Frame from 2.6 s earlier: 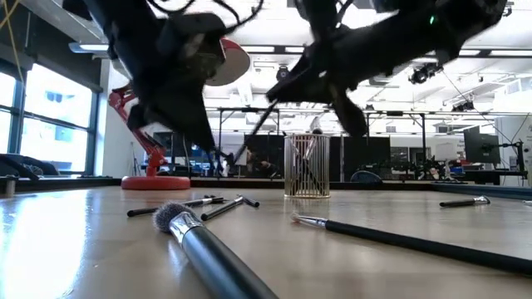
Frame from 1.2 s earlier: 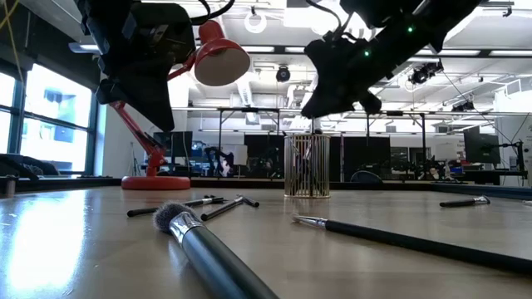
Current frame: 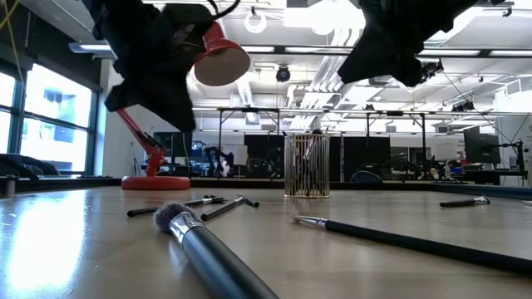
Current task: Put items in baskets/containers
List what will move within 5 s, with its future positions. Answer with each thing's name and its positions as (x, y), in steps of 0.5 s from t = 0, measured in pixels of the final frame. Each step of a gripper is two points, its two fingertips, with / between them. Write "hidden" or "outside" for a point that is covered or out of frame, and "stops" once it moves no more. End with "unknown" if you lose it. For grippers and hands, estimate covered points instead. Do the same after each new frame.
dark-bristled blending brush: (177, 207) (177, 207) (169, 206) (161, 206) (160, 206) (160, 206) (167, 206) (176, 205) (197, 201) (207, 196) (213, 193)
black and silver eyeshadow brush: (223, 209) (223, 209) (223, 209) (223, 209) (223, 209) (223, 209) (241, 205) (284, 216) (293, 217) stops
slim black detail brush: (248, 201) (248, 201) (248, 201) (248, 201) (248, 201) (248, 201) (262, 199) (298, 200) (308, 199) stops
robot's left gripper: (192, 133)/(195, 131) (197, 165)/(211, 155) (186, 196)/(196, 196) (178, 228)/(185, 230) (192, 161)/(196, 162) (145, 211)/(162, 217) (144, 233)/(145, 234) (168, 212)/(168, 212) (196, 199)/(196, 199) (210, 192)/(211, 192) (214, 189)/(214, 189)
robot's right gripper: (340, 74)/(343, 79) (352, 89)/(354, 93) (360, 112)/(361, 117) (360, 106)/(360, 112) (356, 102)/(356, 108) (354, 99)/(355, 105) (350, 90)/(351, 97) (358, 138)/(362, 146) (317, 145)/(324, 160) (298, 151)/(313, 180) (281, 163)/(300, 190)

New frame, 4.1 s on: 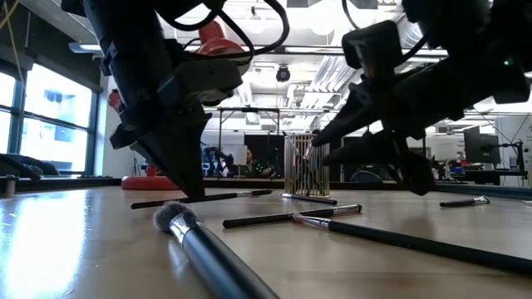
dark-bristled blending brush: (202, 199) (208, 196) (215, 192) (221, 189) (228, 183) (227, 183) (216, 179) (204, 176) (195, 178) (189, 179) (262, 133)
robot's left gripper: (197, 198)/(197, 198) (212, 191)/(212, 191) (215, 189)/(215, 189) (216, 188)/(216, 188) (222, 184)/(222, 184) (224, 188)/(230, 185) (216, 196)/(235, 186) (224, 190)/(238, 184) (219, 193)/(220, 193) (212, 196)/(213, 196) (282, 136)/(283, 136)
robot's right gripper: (312, 143)/(320, 160) (294, 150)/(310, 181) (277, 163)/(295, 190) (264, 166)/(277, 185) (263, 164)/(265, 167) (261, 160)/(262, 162) (255, 149)/(256, 150) (250, 136)/(251, 139) (249, 127)/(253, 142) (287, 119)/(292, 141) (423, 114)/(421, 126)

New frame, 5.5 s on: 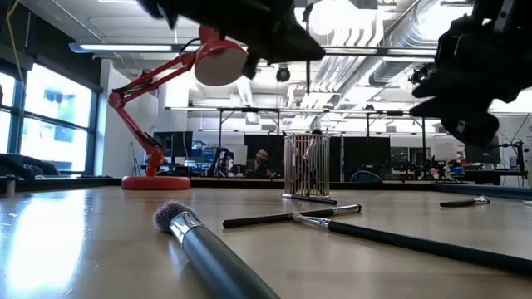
dark-bristled blending brush: (308, 49) (300, 77) (296, 114) (296, 125) (298, 126) (305, 131) (311, 145) (317, 156) stops
robot's left gripper: (322, 55)/(322, 54) (310, 77)/(310, 77) (310, 103)/(313, 101) (308, 108)/(312, 104) (313, 109)/(318, 104) (318, 111)/(331, 101) (308, 127)/(321, 125) (315, 109)/(330, 104) (331, 70)/(337, 65) (347, 53)/(348, 51) (239, 108)/(239, 108)
robot's right gripper: (413, 92)/(410, 108) (389, 83)/(390, 95) (381, 88)/(384, 99) (376, 90)/(380, 101) (377, 89)/(380, 101) (377, 89)/(380, 101) (377, 89)/(380, 101) (377, 89)/(380, 101) (383, 98)/(384, 110) (391, 102)/(391, 115) (391, 102)/(390, 115)

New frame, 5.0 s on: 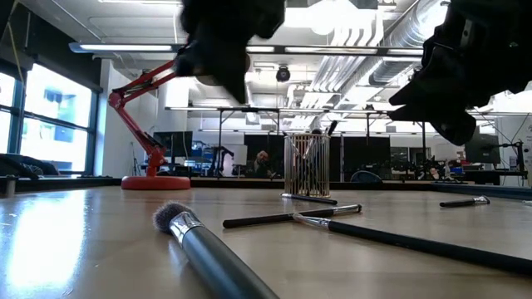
thick fluffy powder brush: (215, 257) (215, 257) (215, 257) (215, 257) (215, 257) (215, 257) (215, 257) (181, 256) (141, 223) (156, 136) (197, 109)
robot's left gripper: (239, 108)/(239, 108) (143, 164)/(143, 164) (88, 162)/(88, 162) (134, 120)/(134, 120) (178, 105)/(178, 105) (183, 180)/(183, 180) (162, 189)/(207, 185) (142, 294)/(194, 291) (117, 222)/(128, 222) (216, 94)/(222, 93) (206, 111)/(209, 111)
robot's right gripper: (391, 102)/(390, 115) (376, 84)/(376, 85) (384, 125)/(384, 125) (424, 172)/(424, 172) (419, 156)/(419, 156) (422, 156)/(422, 156) (423, 156)/(423, 156) (425, 155)/(425, 155) (425, 155)/(425, 155) (417, 150)/(417, 150) (394, 143)/(394, 143)

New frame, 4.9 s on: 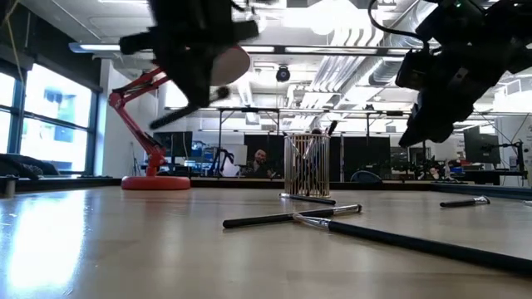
thick fluffy powder brush: (190, 108) (227, 112) (270, 96) (296, 95) (307, 118) (306, 142) (305, 159) stops
robot's left gripper: (206, 106)/(209, 106) (242, 95)/(244, 93) (278, 80)/(278, 79) (314, 70)/(315, 69) (312, 115)/(313, 114) (311, 113)/(313, 112) (309, 115)/(313, 112) (310, 74)/(315, 69) (316, 63)/(327, 57) (312, 52)/(315, 49) (264, 86)/(264, 86)
robot's right gripper: (401, 144)/(401, 144) (361, 132)/(361, 132) (355, 144)/(355, 144) (357, 150)/(357, 150) (357, 150)/(357, 150) (357, 150)/(357, 150) (357, 150)/(357, 150) (357, 150)/(357, 150) (379, 164)/(379, 164) (389, 168)/(389, 168) (402, 149)/(402, 149)

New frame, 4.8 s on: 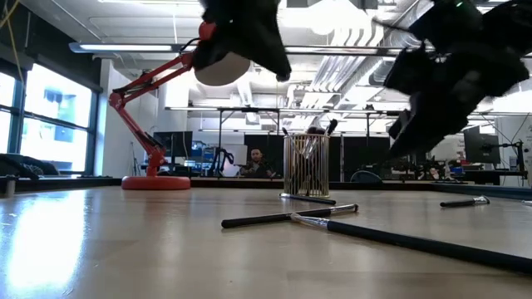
black and silver eyeshadow brush: (290, 216) (290, 216) (290, 216) (290, 216) (289, 216) (276, 213) (274, 210) (278, 204) (277, 190) (274, 174) (273, 164)
robot's left gripper: (288, 73)/(288, 73) (258, 88)/(258, 88) (259, 87)/(259, 87) (258, 85)/(258, 85) (259, 85)/(259, 85) (272, 83)/(272, 83) (291, 122)/(291, 122) (307, 121)/(313, 117) (296, 134)/(310, 121) (270, 155)/(280, 145) (241, 200)/(248, 193)
robot's right gripper: (392, 154)/(392, 154) (391, 149)/(388, 150) (366, 178)/(355, 178) (370, 216)/(357, 212) (360, 212)/(348, 208) (366, 233)/(365, 232) (357, 217)/(357, 217) (352, 199)/(352, 199) (342, 185)/(342, 185) (331, 169)/(331, 169) (323, 166)/(323, 166)

